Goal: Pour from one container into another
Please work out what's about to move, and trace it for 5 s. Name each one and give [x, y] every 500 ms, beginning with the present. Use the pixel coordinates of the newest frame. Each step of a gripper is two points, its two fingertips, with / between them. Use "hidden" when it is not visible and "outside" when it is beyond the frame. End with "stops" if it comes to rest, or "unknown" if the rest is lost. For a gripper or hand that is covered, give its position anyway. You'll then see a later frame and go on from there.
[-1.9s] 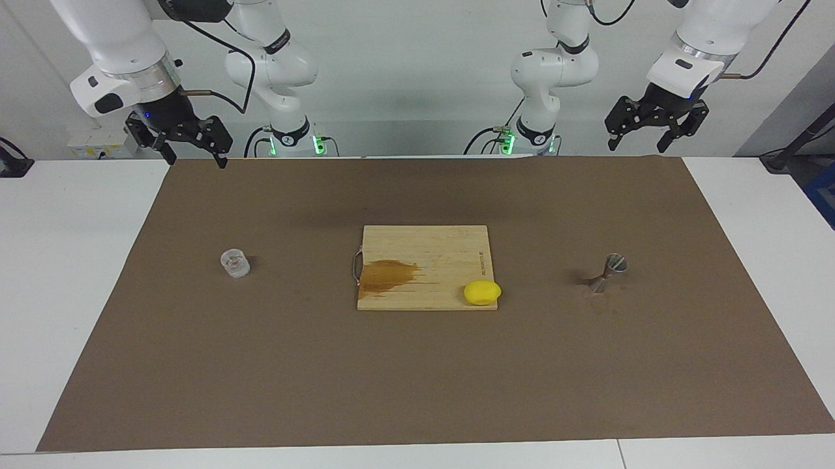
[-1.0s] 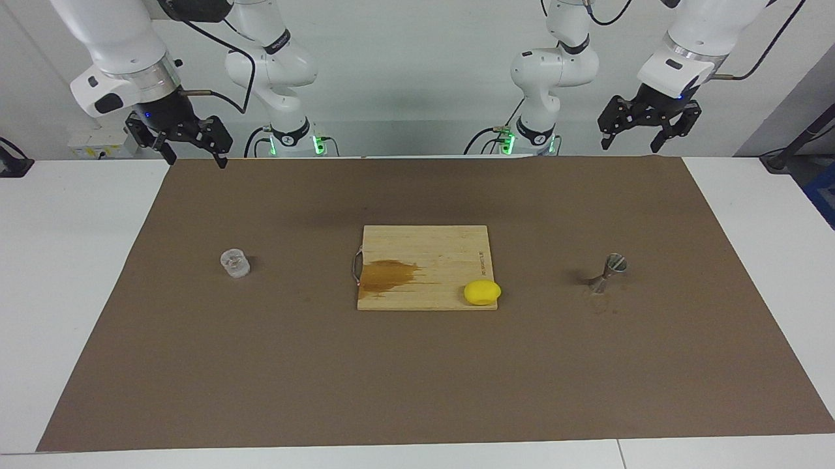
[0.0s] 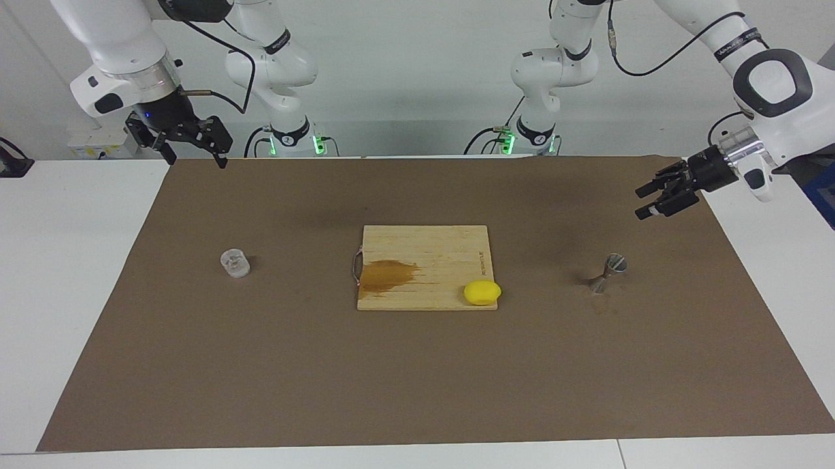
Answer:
metal jigger: [608, 274] [608, 274] [608, 274] [608, 274] [608, 274] [608, 273] [606, 272] [601, 270] [511, 252] [430, 249] [390, 253]
robot's left gripper: [645, 223]/[637, 200] [657, 250]/[623, 224] [639, 265]/[608, 239] [633, 271]/[604, 246] [630, 273]/[604, 251] [628, 273]/[605, 254] [622, 273]/[605, 259] [614, 271]/[598, 255] [535, 251]/[522, 231] [411, 245]/[401, 227] [391, 257]/[382, 239]
robot's right gripper: [174, 161]/[222, 164] [174, 161]/[222, 164] [174, 161]/[222, 164] [174, 161]/[222, 164] [174, 161]/[222, 164] [174, 161]/[222, 164] [174, 161]/[222, 164] [172, 160]/[220, 164] [167, 151]/[215, 155] [169, 168]/[215, 174] [182, 205]/[212, 225]

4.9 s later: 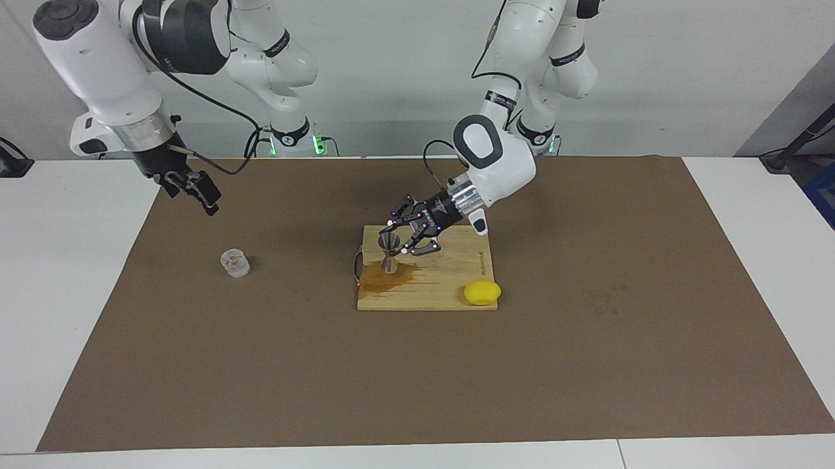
robot's left gripper: [391, 256]/[382, 238] [394, 259]/[385, 242] [391, 258]/[381, 235] [413, 265]/[400, 234] [471, 247]/[462, 219] [564, 267]/[556, 242] [632, 266]/[627, 244] [674, 240]/[684, 226] [669, 209]/[701, 202] [641, 156]/[685, 156] [629, 154]/[673, 154]
robot's right gripper: [178, 199]/[212, 217] [184, 241]/[201, 267] [185, 242]/[196, 270] [193, 237]/[204, 265] [193, 233]/[206, 260] [195, 232]/[206, 261] [196, 236]/[203, 265] [207, 241]/[203, 273] [221, 248]/[216, 279] [228, 249]/[223, 278] [236, 250]/[230, 278]

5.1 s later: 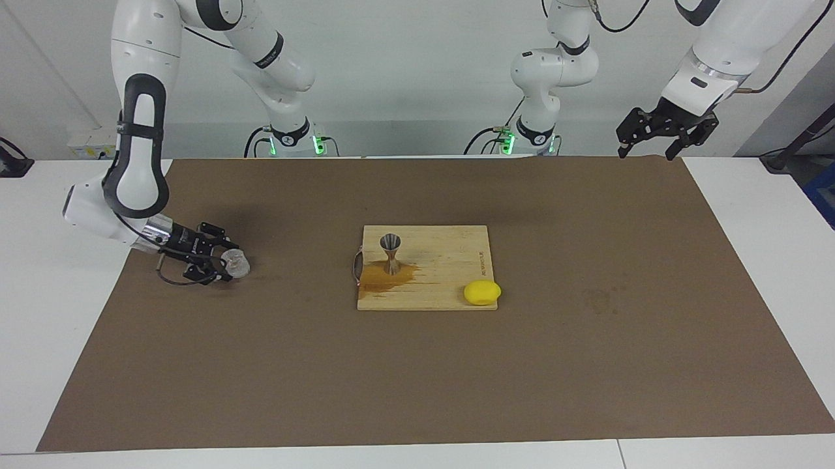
small clear glass: [235, 263] [235, 263] [236, 263] [258, 256] [278, 249] [309, 245] [354, 239] [365, 236] [369, 237] stops
robot's right gripper: [237, 250]/[231, 278] [241, 255]/[235, 278] [243, 258]/[239, 274] [266, 250]/[261, 268] [286, 244]/[282, 263] [318, 240]/[313, 259] [358, 235]/[357, 253] [361, 235]/[363, 252] [367, 233]/[371, 250] [368, 234]/[373, 250] [372, 231]/[378, 248]

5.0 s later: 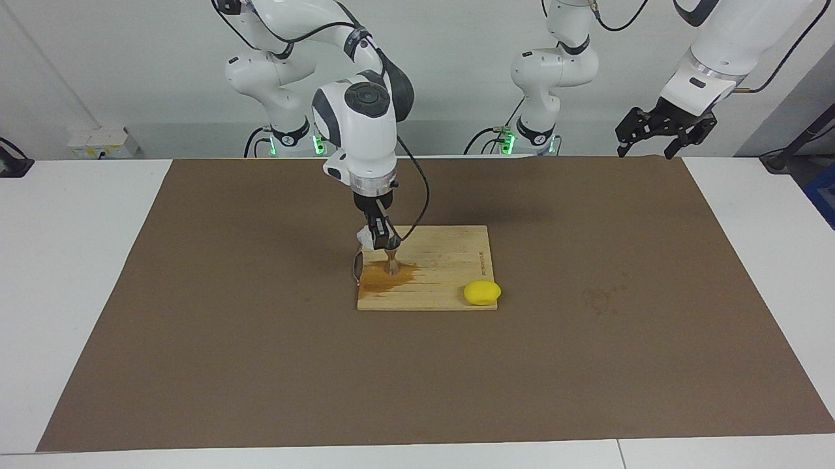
small clear glass: [373, 236] [374, 235] [373, 234] [357, 237] [299, 247] [267, 259] [252, 266] stops
robot's right gripper: [372, 232]/[377, 248] [377, 230]/[381, 246] [374, 231]/[377, 248] [358, 234]/[360, 253] [306, 242]/[306, 260] [272, 252]/[270, 269] [254, 262]/[252, 278] [246, 259]/[241, 286] [215, 249]/[211, 277] [216, 236]/[228, 260] [238, 232]/[271, 242]

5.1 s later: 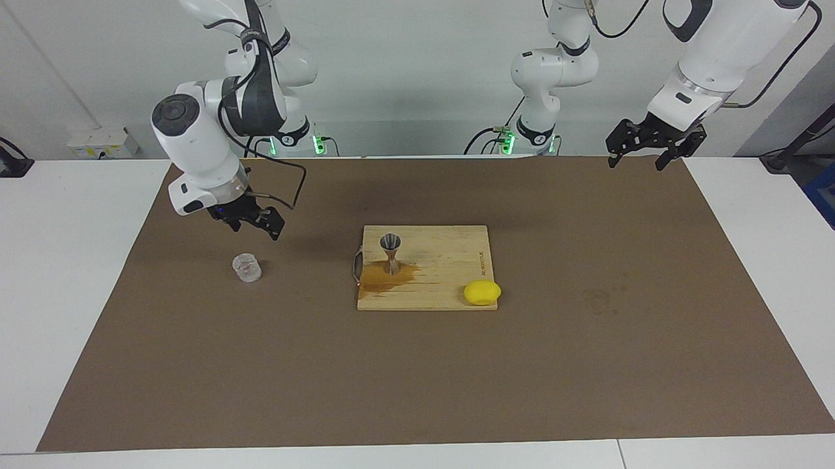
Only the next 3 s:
robot's right gripper: [239, 229]/[274, 237] [214, 184]/[257, 190] [204, 188]/[249, 193] [203, 187]/[249, 189] stops

